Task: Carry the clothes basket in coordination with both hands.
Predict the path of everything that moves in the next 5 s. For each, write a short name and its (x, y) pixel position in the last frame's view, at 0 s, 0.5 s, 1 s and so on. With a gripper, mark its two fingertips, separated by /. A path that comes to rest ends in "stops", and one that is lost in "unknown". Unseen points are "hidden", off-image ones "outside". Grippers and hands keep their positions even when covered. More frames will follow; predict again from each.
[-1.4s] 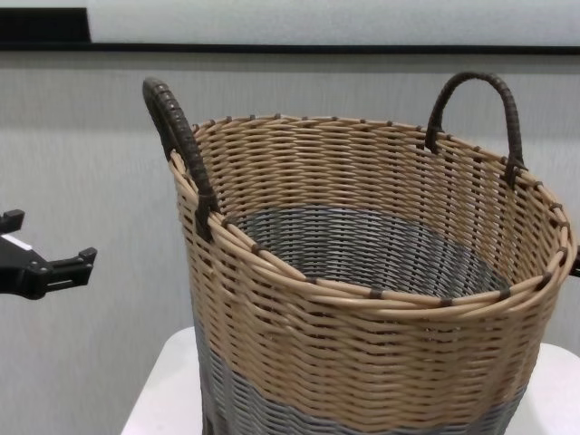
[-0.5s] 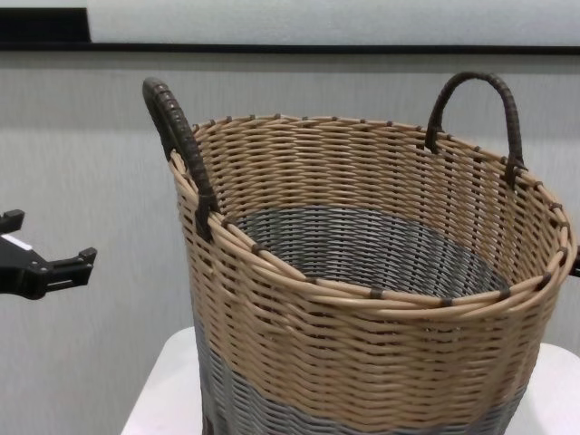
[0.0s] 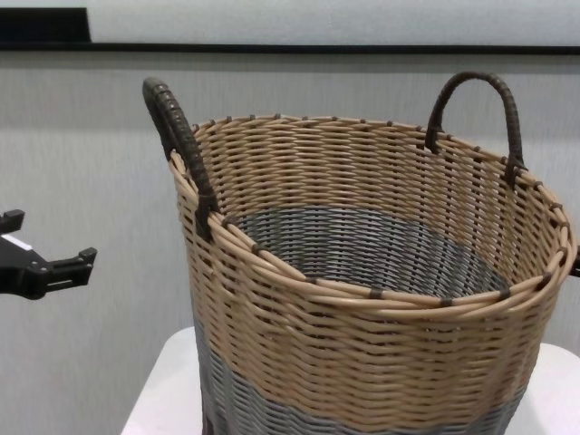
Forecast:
woven clothes basket: (370, 285) (374, 288) (378, 291) stops
robot's right gripper: (545, 242)/outside (550, 239)/outside outside outside (540, 110)/outside (495, 104)/(557, 89) (477, 105)/(536, 93) (476, 112)/(533, 104) (475, 120)/(530, 115) (470, 121)/(525, 117) (468, 121)/(523, 117)

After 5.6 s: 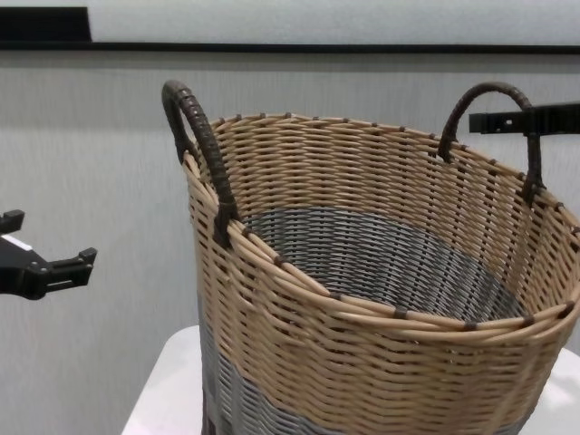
robot's left gripper: (24, 201)/(93, 237) (18, 190)/(88, 221) (4, 156)/(75, 175) (16, 119)/(84, 132) (43, 92)/(109, 99) (89, 87)/(154, 89) (119, 89)/(184, 90) (136, 89)/(201, 90) (150, 83)/(217, 86) (153, 90)/(219, 95) (151, 97)/(217, 107)

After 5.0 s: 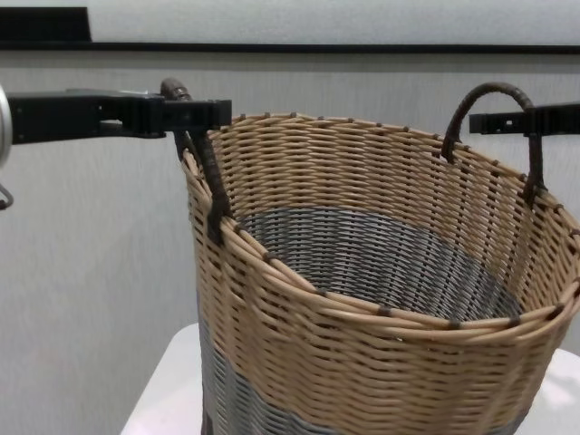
woven clothes basket: (379, 291) (374, 290) (370, 290) (367, 289) (367, 289) (367, 289) (367, 289) (365, 289) (360, 288) (354, 287) (352, 286)
robot's left gripper: (151, 97)/(217, 107) (152, 92)/(220, 107) (160, 95)/(228, 110) (151, 92)/(219, 108) (148, 91)/(216, 107) (148, 92)/(217, 108) (149, 92)/(216, 108) (155, 93)/(212, 107) (167, 96)/(198, 104) (175, 99)/(184, 101) (176, 100)/(179, 100)
robot's right gripper: (468, 122)/(523, 118) (468, 122)/(523, 118) (468, 122)/(523, 118) (468, 122)/(523, 118) (468, 122)/(523, 118) (468, 122)/(523, 118) (468, 122)/(523, 118) (470, 122)/(520, 118) (478, 121)/(511, 119) (491, 120)/(504, 119) (498, 120)/(502, 120)

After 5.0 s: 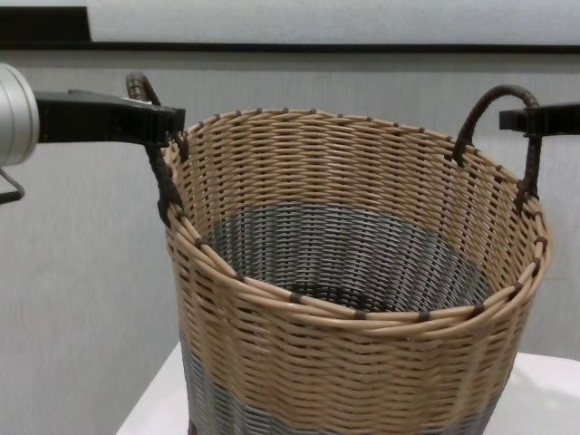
woven clothes basket: (352, 286) (352, 286) (348, 281) (336, 253) (344, 223) (341, 229) stops
robot's left gripper: (176, 100)/(179, 100) (176, 100)/(179, 100) (174, 86)/(176, 86) (173, 19)/(176, 20) outside stops
robot's right gripper: (498, 120)/(502, 120) (499, 120)/(501, 120) (498, 114)/(500, 114) (500, 70)/(503, 70) (500, 31)/(503, 31) (491, 34)/(493, 34) stops

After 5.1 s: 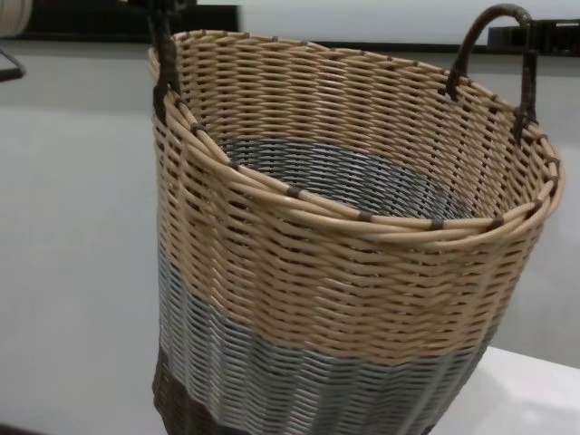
woven clothes basket: (339, 232) (342, 232) (342, 232) (342, 232) (342, 232) (342, 232) (342, 232) (339, 233) (327, 242) (307, 275) (296, 295)
robot's left gripper: outside outside outside outside outside outside outside outside outside (159, 40)/(161, 40) (161, 79)/(163, 79)
robot's right gripper: (488, 36)/(491, 36) (488, 36)/(491, 36) (488, 36)/(491, 36) (488, 36)/(491, 36) (488, 36)/(491, 36) (488, 36)/(491, 36) (488, 36)/(491, 36) (486, 36)/(489, 36) (460, 50)/(462, 51) (427, 90)/(429, 90) (410, 121)/(412, 121)

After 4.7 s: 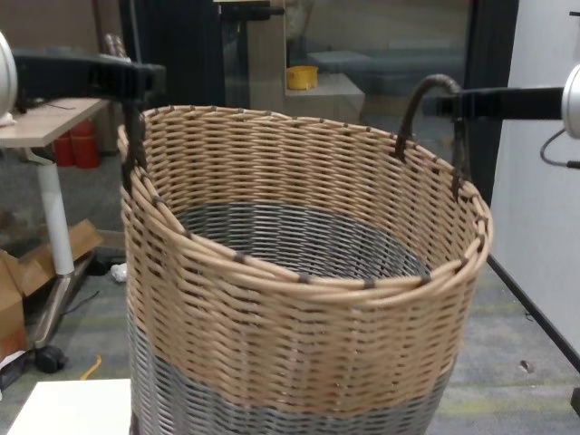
woven clothes basket: (299, 288) (295, 299) (290, 310) (286, 321) (282, 328) (287, 331) (287, 330) (287, 330) (287, 331) (288, 332) (292, 332)
robot's left gripper: (159, 59)/(162, 59) (161, 90)/(163, 91) (157, 119)/(159, 119) (158, 140)/(160, 141) (164, 153)/(166, 154) (169, 160)/(171, 161) (169, 159)/(171, 160) (168, 158)/(170, 159) (167, 156)/(173, 159) (162, 153)/(185, 163) (152, 147)/(198, 168)
robot's right gripper: (419, 105)/(422, 104) (403, 130)/(406, 129) (392, 145)/(395, 144) (386, 154)/(389, 154) (381, 163)/(383, 163) (380, 165)/(382, 165) (380, 164)/(383, 164) (380, 164)/(383, 164) (380, 164)/(383, 164) (372, 165)/(385, 162) (362, 167)/(392, 161)

